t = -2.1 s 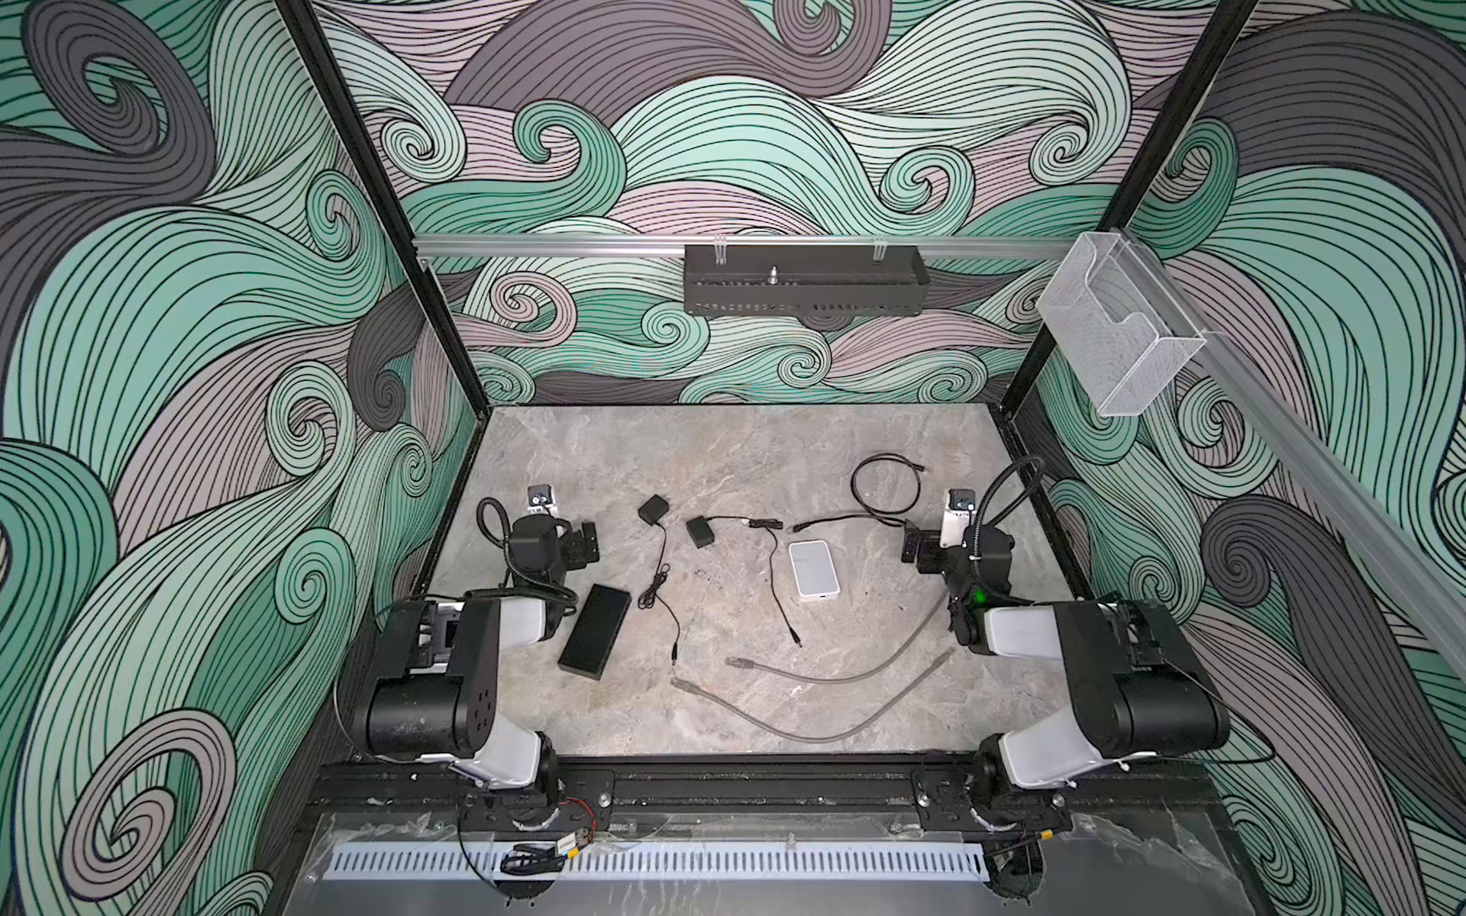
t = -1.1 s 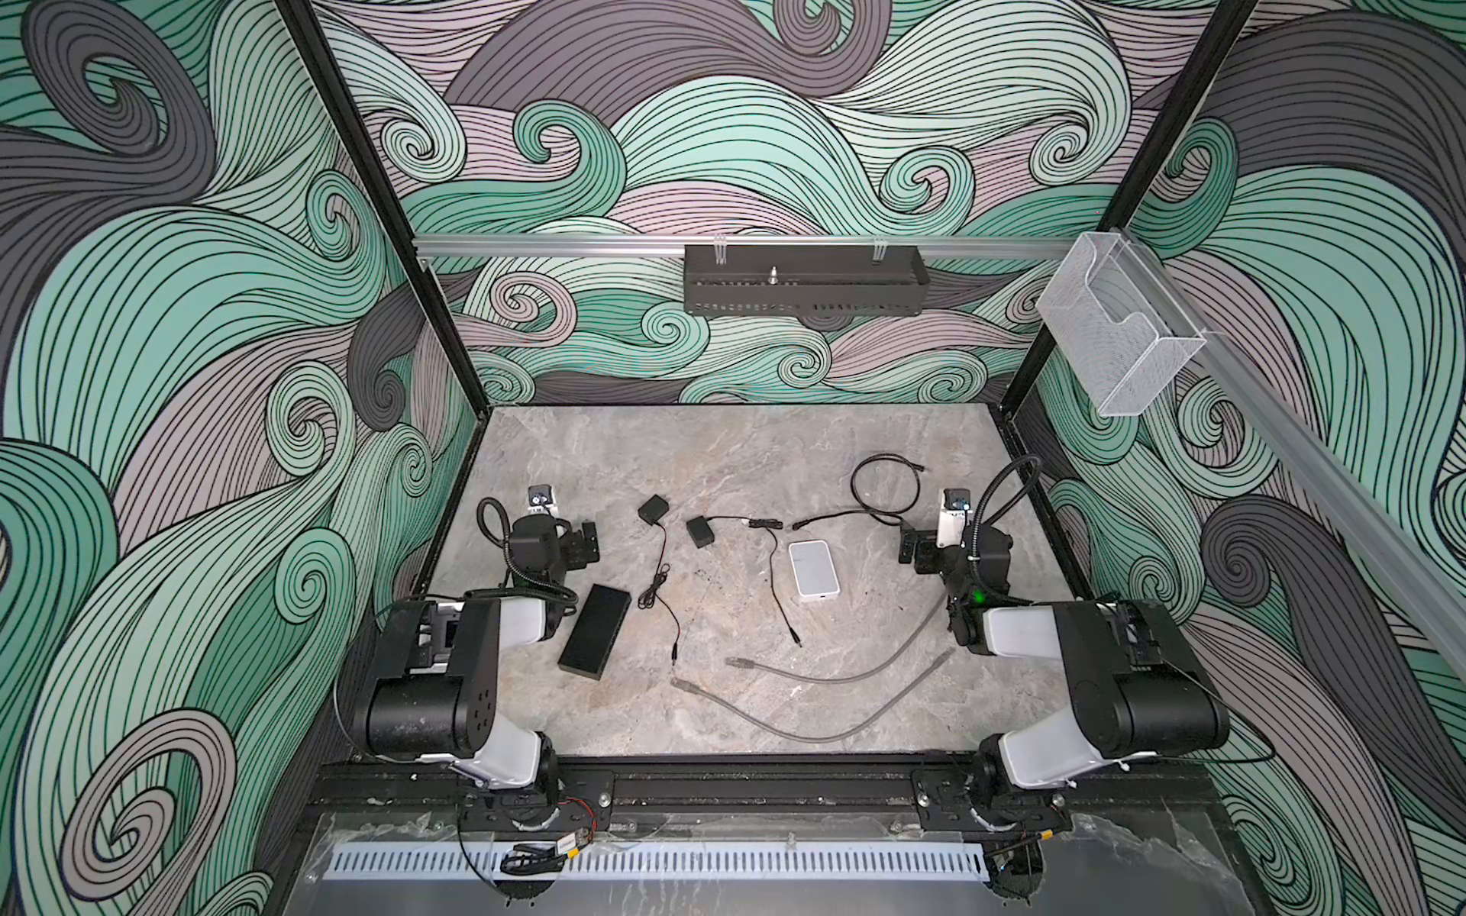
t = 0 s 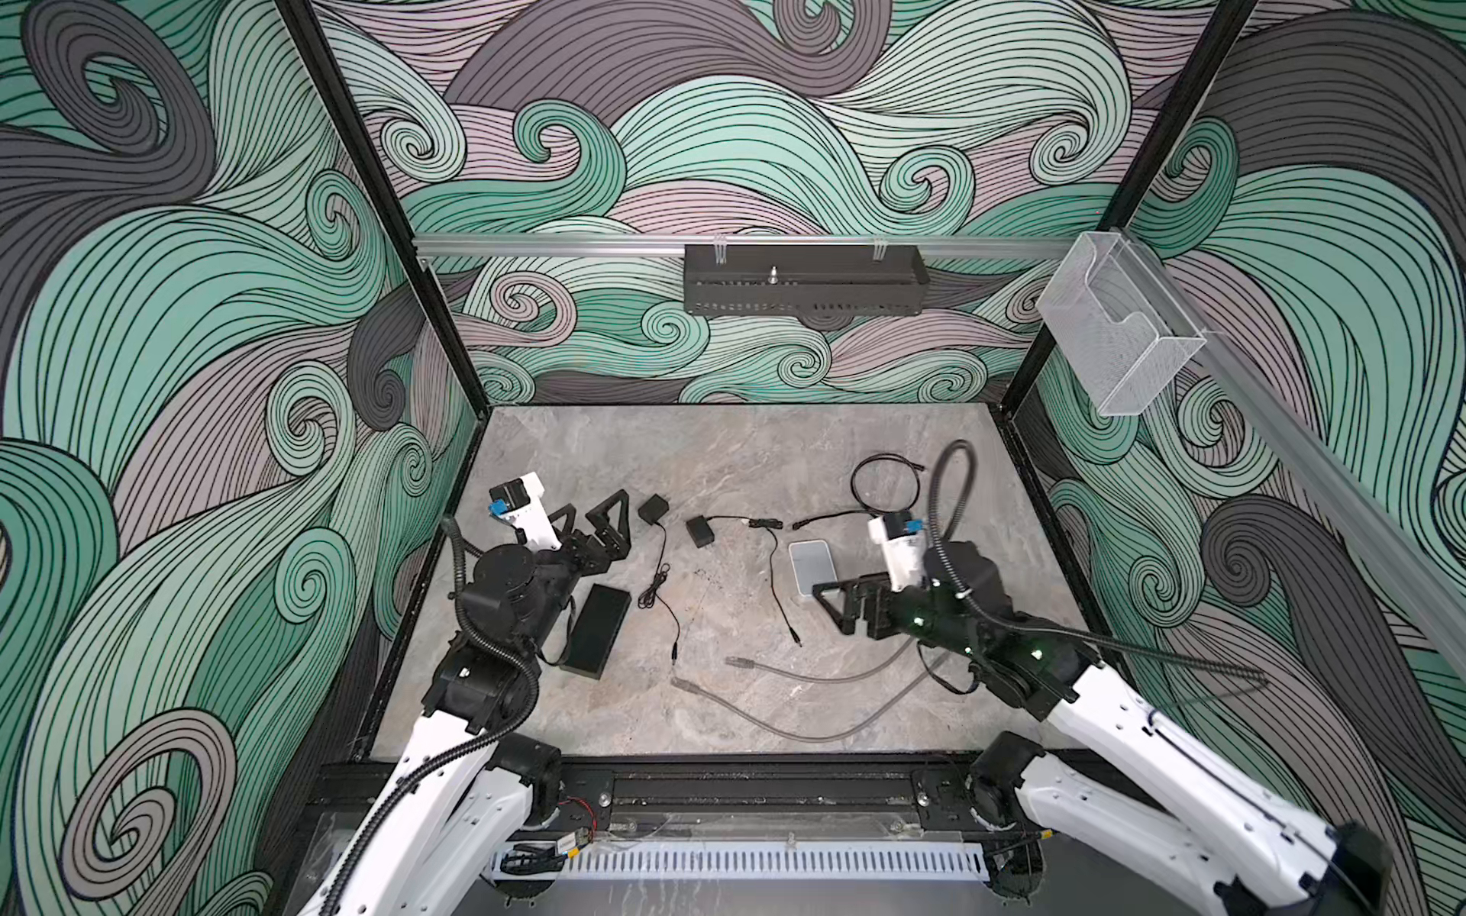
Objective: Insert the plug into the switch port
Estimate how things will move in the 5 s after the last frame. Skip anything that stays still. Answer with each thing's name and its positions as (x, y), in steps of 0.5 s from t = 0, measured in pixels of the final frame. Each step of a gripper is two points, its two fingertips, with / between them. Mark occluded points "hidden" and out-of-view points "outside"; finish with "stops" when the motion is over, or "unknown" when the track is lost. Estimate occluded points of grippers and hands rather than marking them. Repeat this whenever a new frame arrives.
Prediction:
black power adapter with bundled cord and plug: (655, 561) (655, 561) (655, 561) (655, 561) (671, 560) (687, 559) (702, 560) (714, 572) (724, 582) (724, 602) (722, 602)
robot's left gripper: (573, 507)/(623, 492) (574, 584)/(626, 559) (542, 607)/(595, 580) (541, 608)/(595, 585) (554, 611)/(609, 595) (574, 603)/(628, 599) (661, 596)/(694, 604) (723, 632)/(747, 641) (747, 636)/(768, 642) (737, 632)/(763, 636) (675, 627)/(704, 625)
robot's right gripper: (817, 587)/(862, 580) (741, 663)/(777, 641) (670, 641)/(710, 625) (670, 634)/(694, 628) (674, 619)/(678, 618) (709, 604)/(710, 603) (753, 597)/(754, 597) (757, 605)/(758, 605) (763, 590)/(764, 590) (758, 592)/(765, 591) (769, 661)/(799, 652)

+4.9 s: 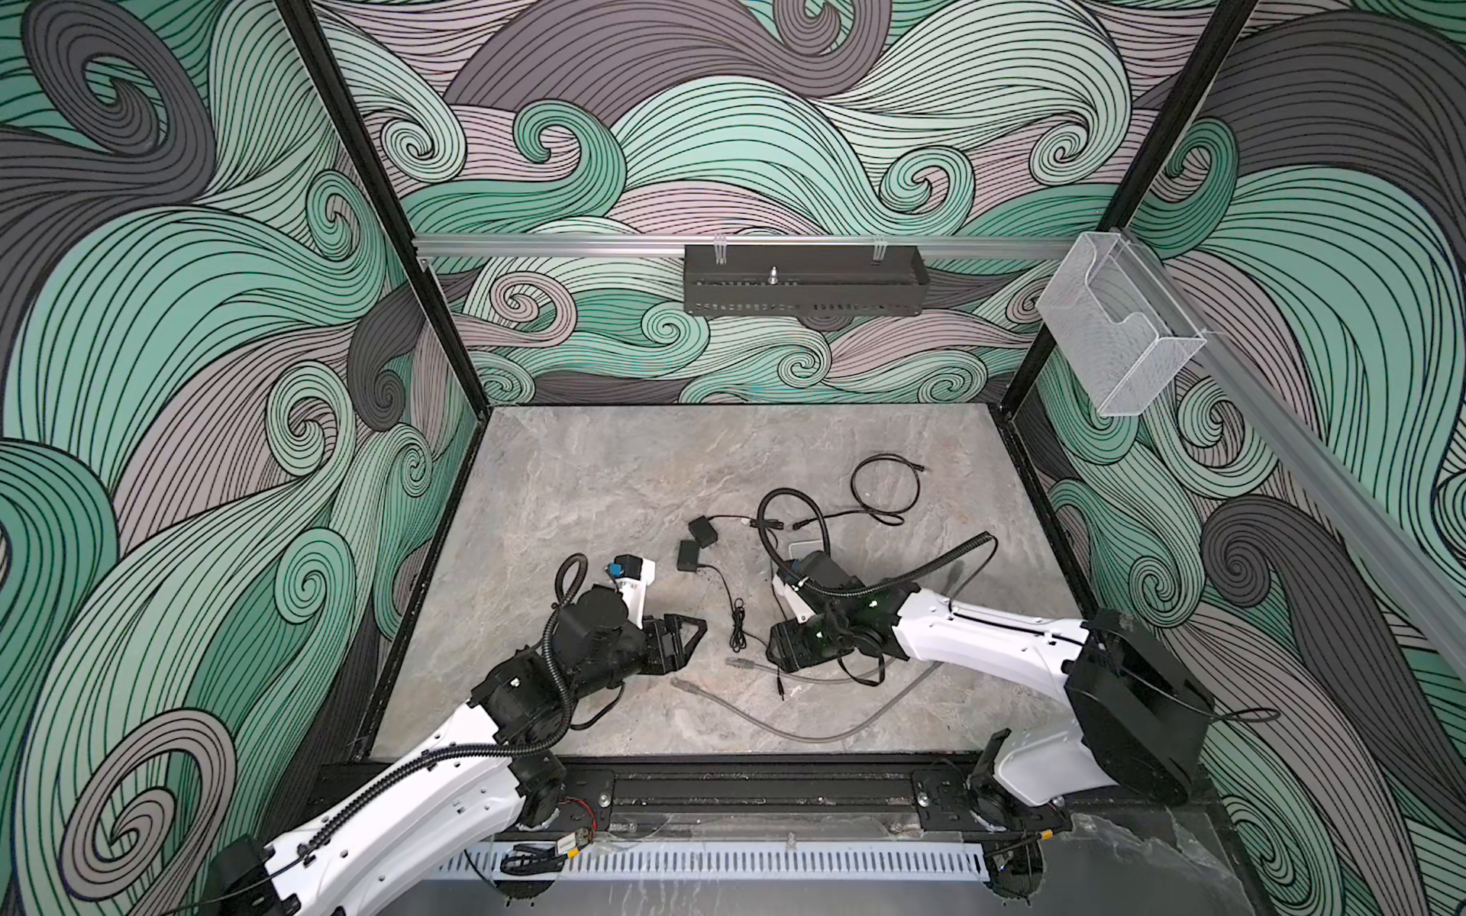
black power adapter with bundled cord and plug: (722, 602) (722, 602) (722, 598) (726, 578) (739, 573) (751, 568) (754, 568) (757, 569) (760, 572) (763, 575) (767, 583)
robot's left gripper: (676, 626)/(705, 625) (671, 631)/(700, 630) (671, 634)/(700, 634) (716, 638)/(739, 641) (756, 628)/(773, 631) (765, 625)/(776, 627) (771, 623)/(772, 623) (768, 620)/(779, 621) (779, 620)/(787, 621) (783, 622)/(784, 622) (772, 595)/(773, 596)
robot's right gripper: (768, 655)/(798, 646) (761, 660)/(776, 656) (763, 657)/(764, 656) (754, 605)/(755, 604) (762, 574)/(763, 573) (768, 564)/(769, 564) (771, 567)/(772, 567) (778, 562)/(779, 562) (779, 561)/(780, 561) (782, 559)/(784, 559) (815, 584)/(832, 578)

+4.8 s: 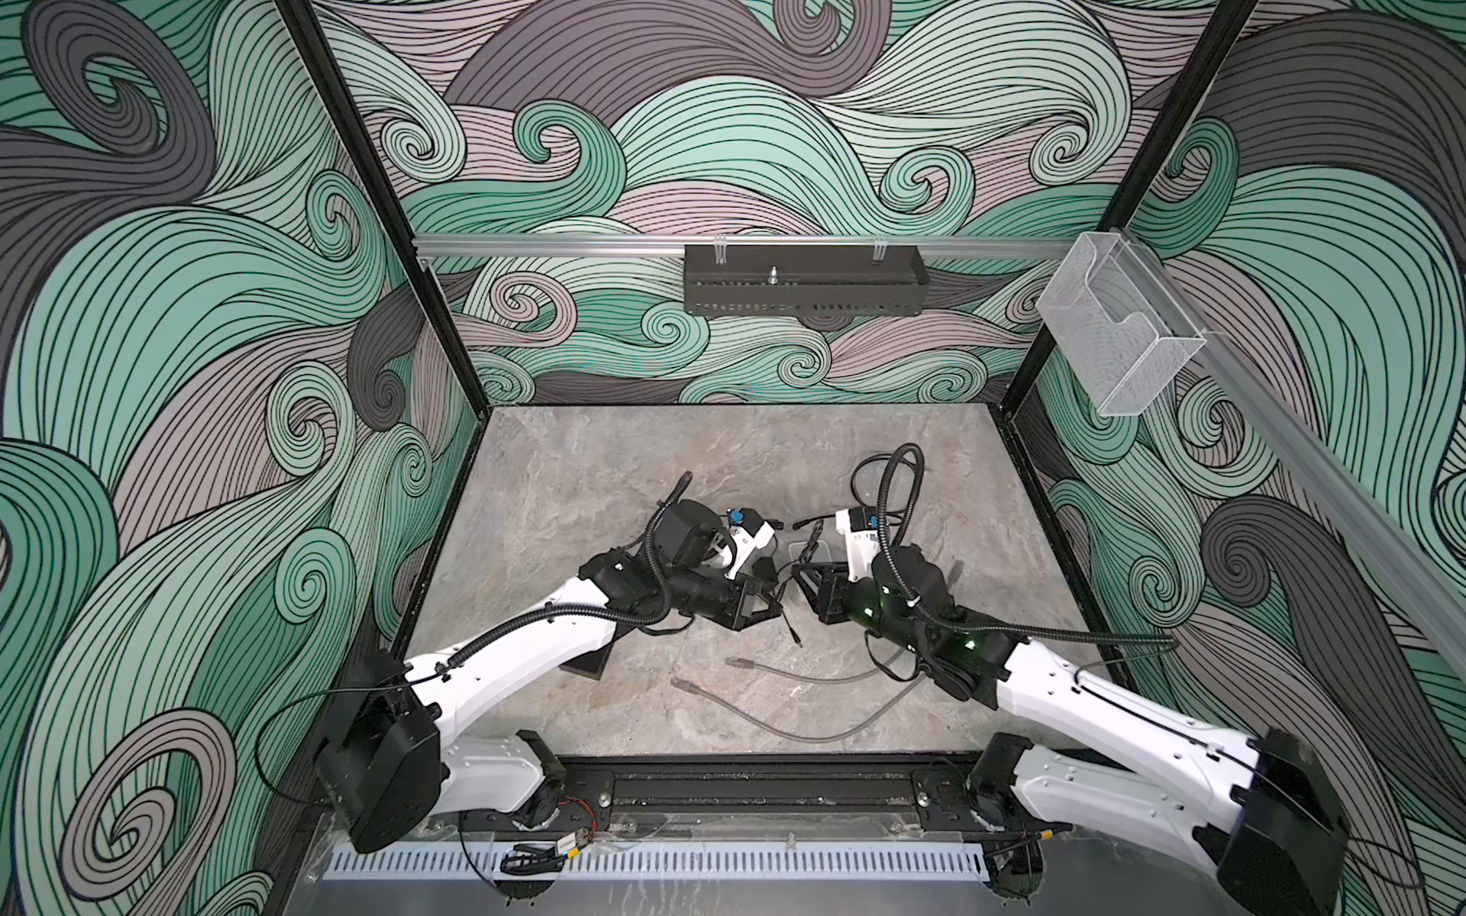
black power adapter with bundled cord and plug: (765, 577) (771, 592) (767, 623) (772, 641) (772, 641) (772, 644) (772, 646) (772, 646) (776, 650) (781, 654) (786, 657)
robot's left gripper: (778, 610)/(779, 610) (748, 608)/(749, 609) (742, 660)/(742, 662) (749, 673)/(749, 675) (751, 675)/(751, 677) (752, 675)/(752, 677) (752, 675)/(752, 677) (757, 676)/(757, 678) (764, 640)/(763, 684) (778, 627)/(783, 657) (788, 631)/(791, 655)
robot's right gripper: (793, 568)/(806, 567) (817, 625)/(823, 616) (804, 665)/(806, 648) (783, 669)/(784, 650) (778, 669)/(779, 658) (774, 683)/(774, 671) (775, 686)/(775, 673) (773, 687)/(772, 678) (780, 680)/(780, 678) (798, 661)/(798, 658) (793, 658)/(794, 656)

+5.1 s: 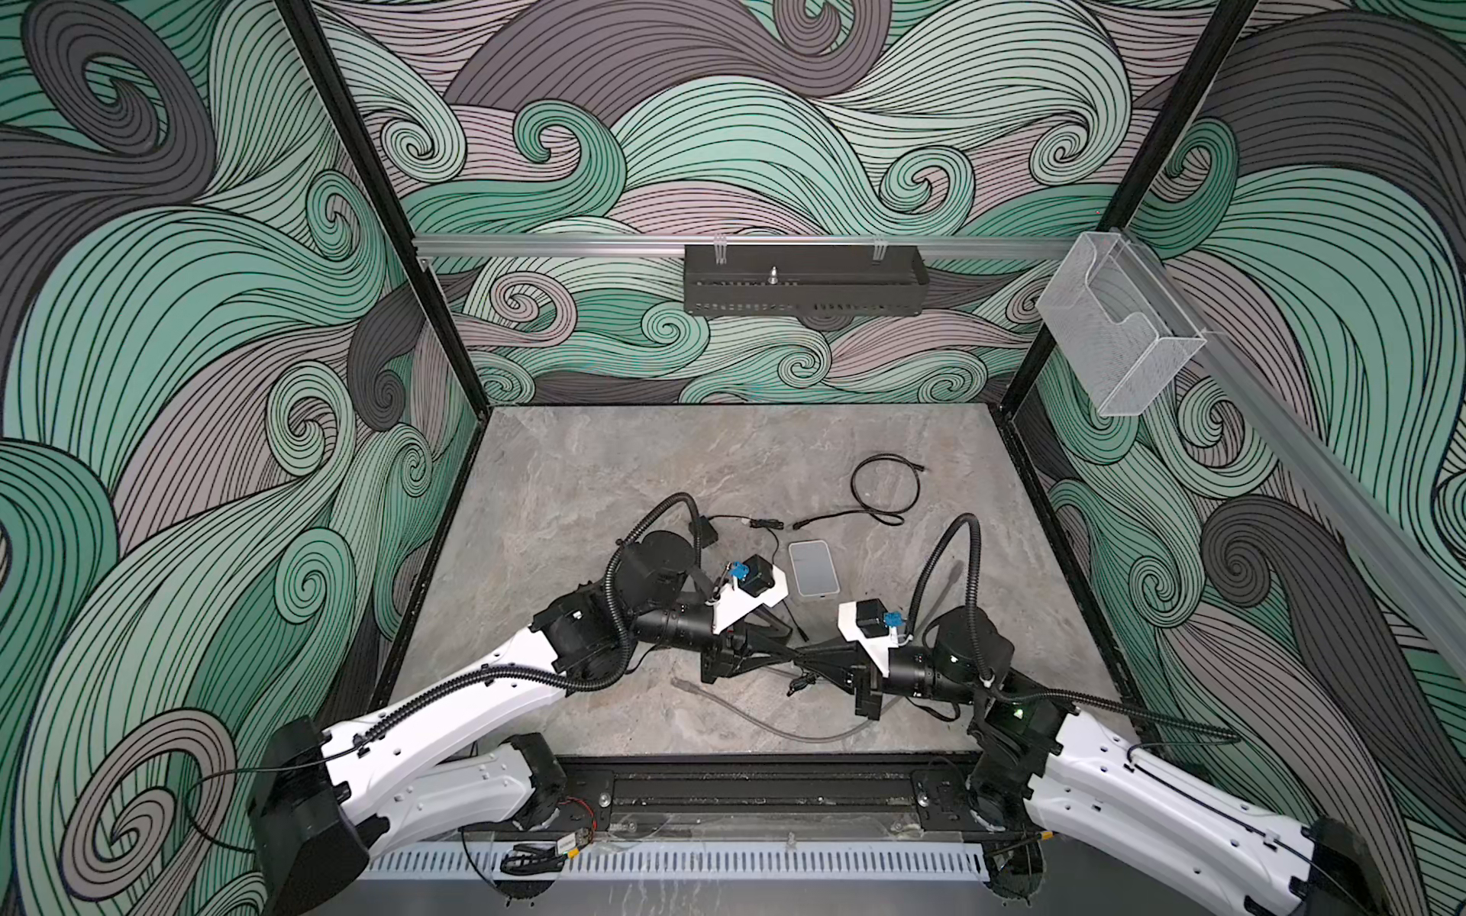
robot's left gripper: (788, 631)/(792, 656) (788, 646)/(789, 653) (788, 646)/(789, 655) (792, 644)/(793, 655) (793, 651)/(793, 653) (780, 659)/(780, 661) stops
robot's right gripper: (794, 658)/(795, 655) (801, 655)/(801, 652) (800, 656)/(800, 653) (800, 657)/(800, 654) (801, 659)/(801, 656) (802, 641)/(810, 599) (818, 686)/(825, 638) (799, 686)/(805, 656) (787, 682)/(791, 663) stops

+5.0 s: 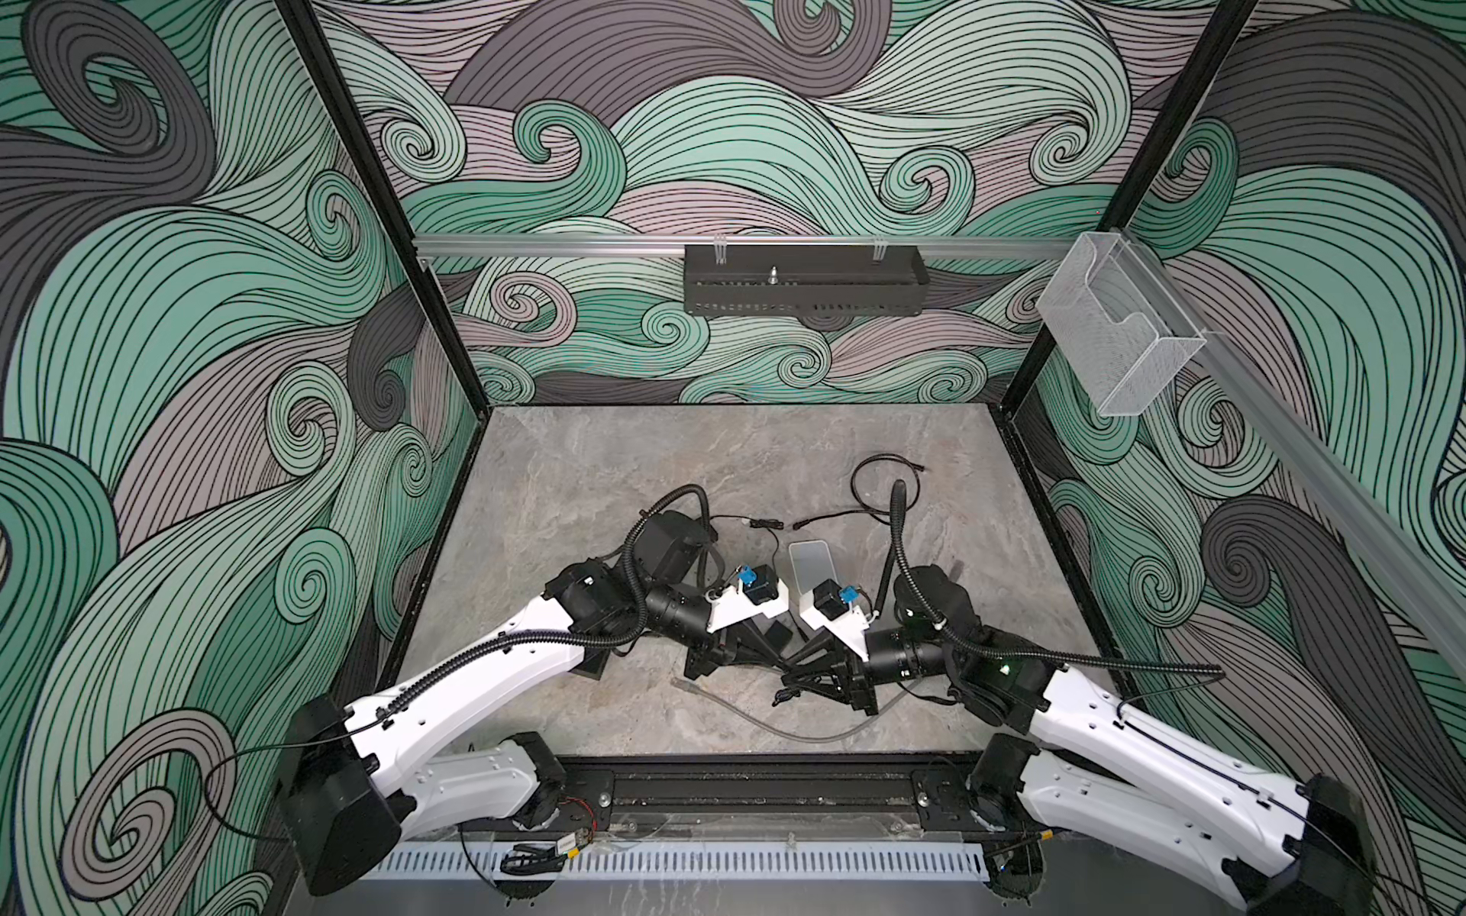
black network switch: (595, 630) (595, 630) (595, 630) (595, 630) (595, 630) (595, 630) (595, 630) (595, 630) (611, 632) (637, 617) (652, 603)
robot's left gripper: (774, 657)/(774, 659) (774, 662)/(774, 664) (773, 662)/(773, 664) (763, 616)/(770, 661) (594, 591)/(654, 586) (571, 644)/(627, 634) (601, 619)/(642, 614) (574, 618)/(631, 611) (593, 637)/(645, 628) (620, 626)/(658, 630) (665, 588)/(690, 609)
robot's right gripper: (782, 682)/(783, 670) (781, 688)/(781, 679) (782, 686)/(781, 679) (782, 685)/(782, 682) (801, 665)/(802, 663) (815, 671)/(815, 668) (819, 672)/(820, 669) (830, 675)/(831, 672) (834, 677)/(835, 674) (835, 673)/(836, 671) (818, 673)/(819, 671)

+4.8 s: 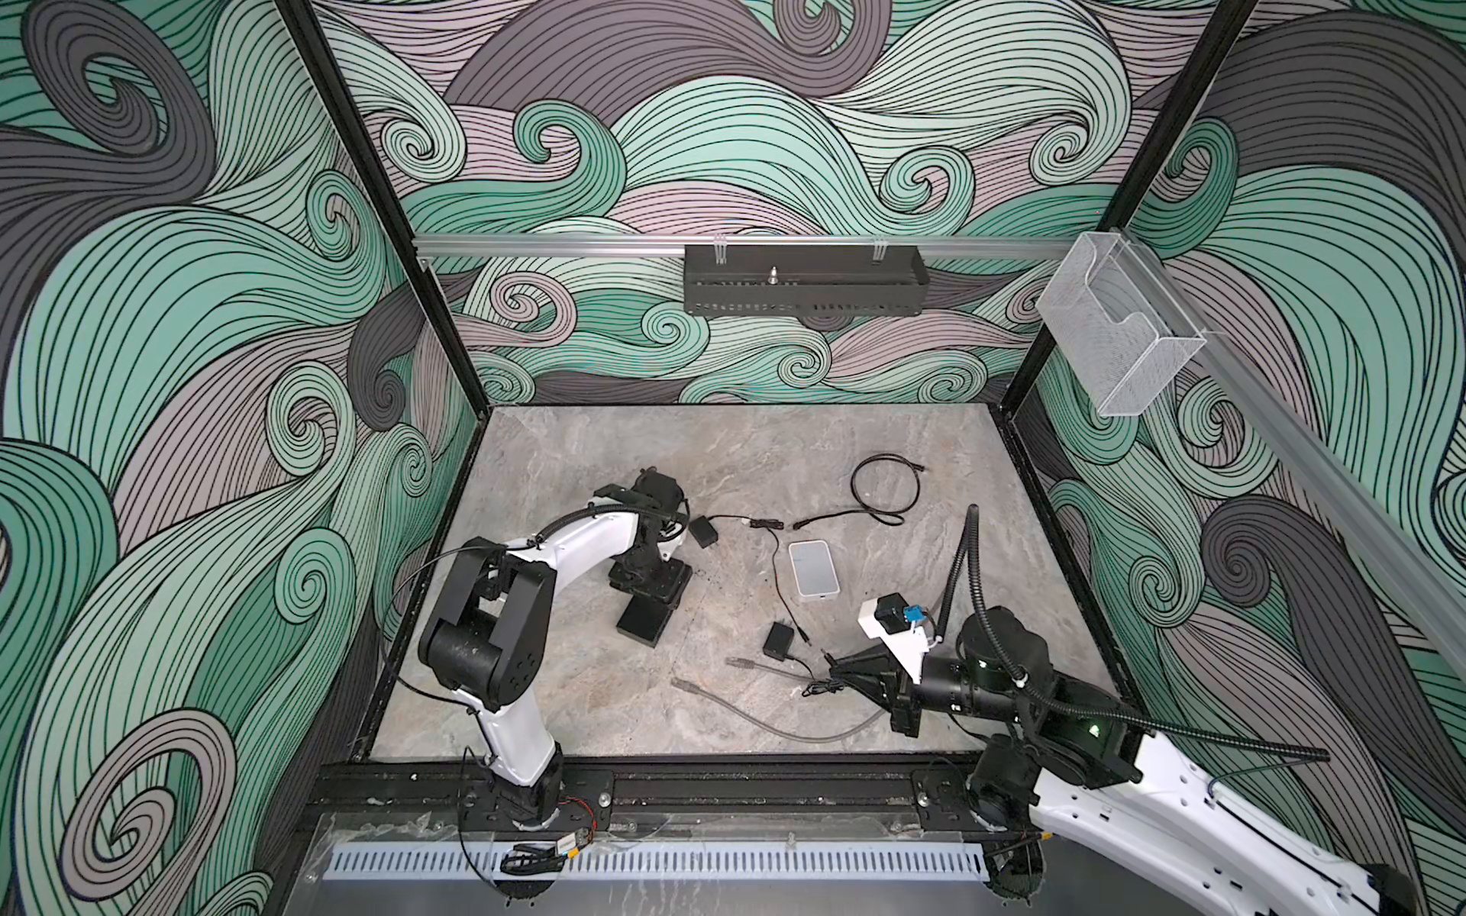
robot's left gripper: (641, 595)/(675, 607) (667, 595)/(680, 626) (653, 604)/(645, 641) (673, 584)/(656, 637) (616, 470)/(667, 498) (592, 583)/(624, 558) (598, 587)/(627, 559) (599, 593)/(627, 565) (607, 598)/(634, 568) (602, 589)/(631, 560) (631, 571)/(660, 544)
robot's right gripper: (830, 671)/(831, 668) (799, 669)/(800, 667) (782, 674)/(783, 671) (787, 674)/(788, 672) (773, 616)/(774, 615) (737, 632)/(738, 630) (716, 645)/(717, 643) (721, 645)/(722, 643) (712, 624)/(713, 622) (711, 659)/(712, 657) (721, 623)/(722, 622)

